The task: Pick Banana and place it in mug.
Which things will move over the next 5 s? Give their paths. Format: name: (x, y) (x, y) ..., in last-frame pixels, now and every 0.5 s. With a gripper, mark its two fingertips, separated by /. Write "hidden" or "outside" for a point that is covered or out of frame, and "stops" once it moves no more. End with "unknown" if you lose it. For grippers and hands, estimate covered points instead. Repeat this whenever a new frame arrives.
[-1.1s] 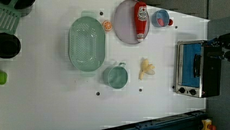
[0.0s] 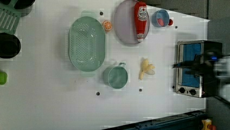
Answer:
peeled toy banana: (147, 69) (147, 69) (147, 68) (149, 67) (156, 68) (180, 69) (173, 72) (144, 80) (126, 80) (116, 78) (114, 77)
robot gripper: (173, 66)/(183, 67) (151, 76)/(161, 72) (143, 71)/(153, 66) (145, 69)/(152, 67) (150, 71)/(157, 69) (175, 72)/(182, 70) (167, 75)/(175, 73) (138, 83)/(146, 81) (120, 83)/(127, 82) (115, 77)/(124, 76) (140, 71)/(148, 71)

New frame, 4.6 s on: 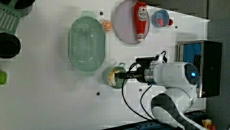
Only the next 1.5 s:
robot gripper: (115, 75)/(124, 75) (150, 70)/(158, 69) (186, 64)/(192, 63) (206, 61)/(211, 60)

